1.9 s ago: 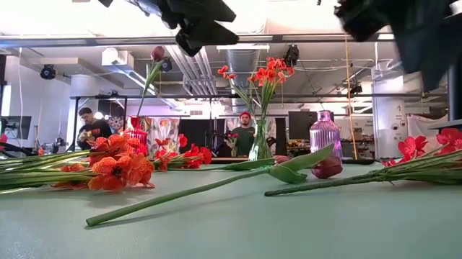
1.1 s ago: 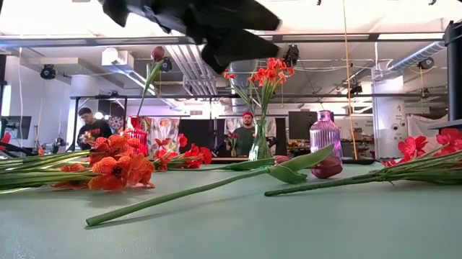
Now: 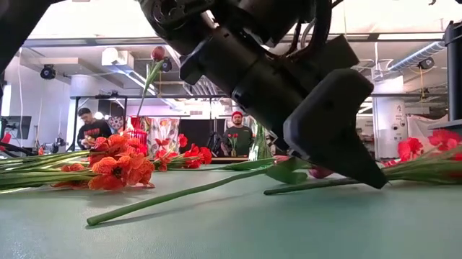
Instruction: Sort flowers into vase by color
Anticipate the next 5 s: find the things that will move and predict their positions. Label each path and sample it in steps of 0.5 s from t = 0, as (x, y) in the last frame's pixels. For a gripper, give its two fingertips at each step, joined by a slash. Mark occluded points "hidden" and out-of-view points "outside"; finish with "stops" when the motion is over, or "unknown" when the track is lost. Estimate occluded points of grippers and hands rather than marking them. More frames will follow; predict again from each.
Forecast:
red flower bunch: (415, 166) (407, 172) (402, 156) (397, 77) (312, 17) (261, 12) hidden hidden hidden (221, 23) (237, 23)
dark pink tulip: (248, 176) (232, 181) (218, 185) (209, 184) stops
robot's left gripper: (359, 173)/(379, 181) (360, 184)/(370, 188) (344, 178)/(344, 178) (303, 88)/(303, 88) (241, 41)/(241, 41) (215, 26)/(215, 26) outside outside outside outside outside

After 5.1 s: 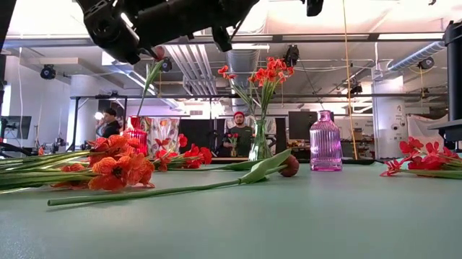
red flower bunch: (240, 23) (244, 25) (280, 29) (315, 32) (325, 32) (324, 35) (322, 36) (320, 38) (318, 50) (317, 75) (317, 82)
robot's left gripper: outside outside (268, 19)/outside (239, 58)/(238, 37) (237, 54)/(236, 33) (237, 53)/(236, 33) (237, 54)/(236, 33) (237, 53)/(236, 33) (237, 53)/(236, 33) (236, 54)/(235, 34) (208, 95)/(209, 77)
robot's right gripper: outside outside outside (309, 44)/(310, 45) (318, 43)/(319, 44) (321, 54)/(322, 54) (319, 50)/(321, 51) (316, 57)/(317, 57) (316, 61)/(317, 62) (316, 66)/(326, 68) (322, 70)/(335, 76)

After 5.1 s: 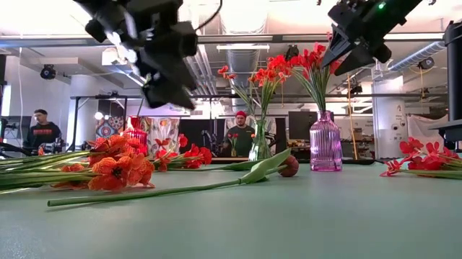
dark pink tulip: (209, 184) (209, 184) (209, 184) (209, 184) (210, 182) (223, 158) (214, 91) (171, 41) (166, 45) (161, 50) (154, 46)
orange flower bunch: (83, 171) (83, 171) (83, 171) (83, 171) (83, 171) (82, 165) (82, 161) (83, 166) stops
robot's left gripper: (193, 107)/(194, 88) (106, 125)/(100, 100) (229, 89)/(232, 68) (257, 152)/(268, 144) (246, 173)/(259, 175) (250, 176)/(250, 176) (253, 65)/(253, 65) (202, 3)/(202, 3) (182, 17)/(182, 17) (169, 39)/(169, 39) (162, 35)/(162, 35)
robot's right gripper: (322, 67)/(335, 74) (337, 65)/(350, 75) (339, 60)/(350, 74) (340, 60)/(351, 74) (339, 60)/(350, 74) (339, 60)/(350, 74) (340, 62)/(350, 74) (337, 63)/(347, 74) stops

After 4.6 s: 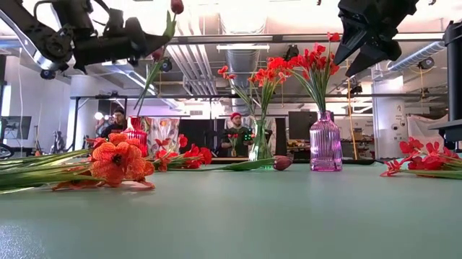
dark pink tulip: (160, 50) (152, 44) (151, 43) (153, 50) (152, 48) (154, 51) (155, 58) (153, 71) (152, 83) stops
robot's left gripper: (168, 39)/(168, 39) (158, 33)/(158, 33) (155, 33)/(155, 33) (157, 42)/(157, 42) (157, 40)/(157, 40) (156, 38)/(156, 38) (160, 47)/(160, 47) (159, 49)/(160, 48) (154, 48)/(155, 44) (146, 39)/(147, 33) (149, 12)/(144, 4)

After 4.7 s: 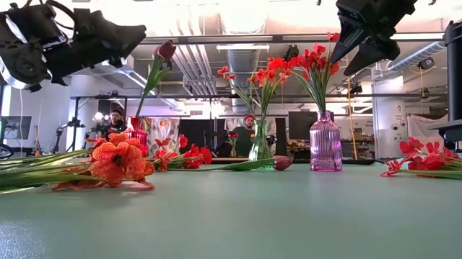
robot's left gripper: (145, 33)/(145, 28) outside outside outside (172, 35)/(163, 21) (183, 60)/(176, 50) (174, 72)/(166, 59) (174, 73)/(166, 59) (160, 84)/(154, 66) (165, 85)/(160, 70) (167, 85)/(162, 71)
robot's right gripper: (333, 62)/(345, 74) (333, 62)/(345, 74) (352, 59)/(363, 74) (395, 45)/(408, 66) (447, 52)/(461, 71) outside outside outside outside outside outside

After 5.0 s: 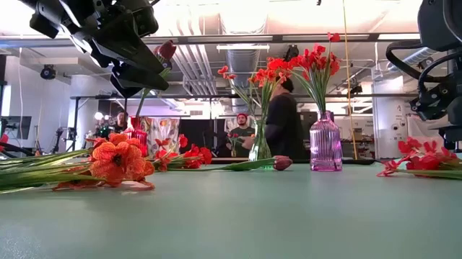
red flower bunch: (427, 160) (415, 152) (404, 144) (356, 93) (295, 23) hidden hidden hidden (337, 22) (338, 25) (340, 31)
robot's left gripper: (167, 85)/(162, 71) (167, 86)/(162, 72) (170, 87)/(166, 74) (170, 86)/(166, 74) (176, 82)/(174, 70) (184, 70)/(180, 57) (185, 69)/(182, 57) (185, 70)/(183, 58) (188, 64)/(186, 52) (190, 61)/(188, 49) (191, 59)/(189, 46)
robot's right gripper: outside outside outside (459, 104)/(459, 106) outside outside outside outside (311, 10)/(312, 11) (335, 33)/(336, 33) (338, 35)/(339, 36)

